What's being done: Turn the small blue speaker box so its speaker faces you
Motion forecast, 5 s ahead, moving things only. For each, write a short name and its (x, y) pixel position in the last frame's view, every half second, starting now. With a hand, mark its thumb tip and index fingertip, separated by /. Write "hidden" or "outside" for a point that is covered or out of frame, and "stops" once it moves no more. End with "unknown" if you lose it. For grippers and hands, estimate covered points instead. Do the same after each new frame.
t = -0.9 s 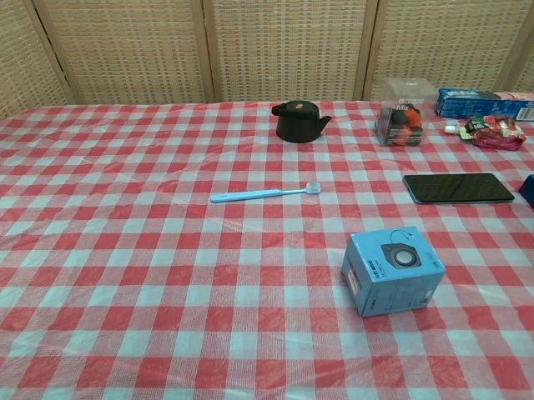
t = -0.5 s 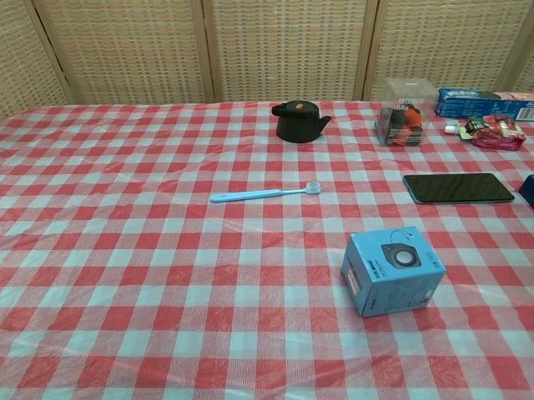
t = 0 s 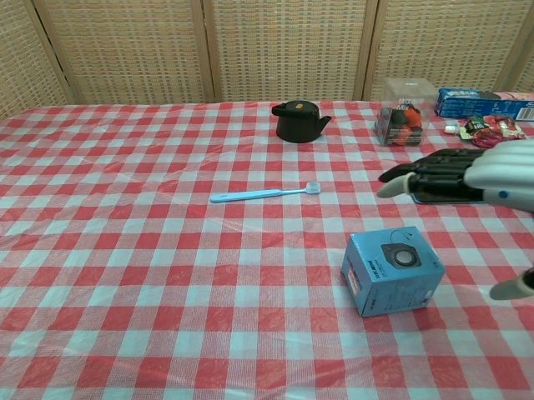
small blue speaker box: (391, 271) (391, 271) (383, 258) (388, 245) (407, 264) (422, 281) (422, 264) (421, 257) (424, 258) (412, 253) (418, 257)
five-fingered robot hand: (492, 293)/(378, 194) (424, 299)/(330, 223) (394, 277)/(337, 224) (389, 246)/(341, 210) (402, 250)/(356, 235) (415, 266)/(366, 244) (415, 234)/(345, 174) (435, 256)/(354, 182) (452, 277)/(379, 216) (437, 277)/(385, 219) (441, 268)/(381, 221)

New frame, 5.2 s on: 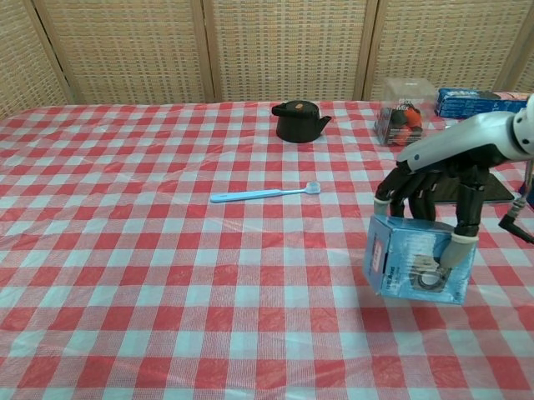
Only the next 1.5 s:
small blue speaker box: (420, 259) (428, 264) (422, 257) (416, 246)
five-fingered robot hand: (443, 265)/(380, 222) (453, 261)/(383, 221) (448, 245)/(372, 190) (469, 194)/(394, 125)

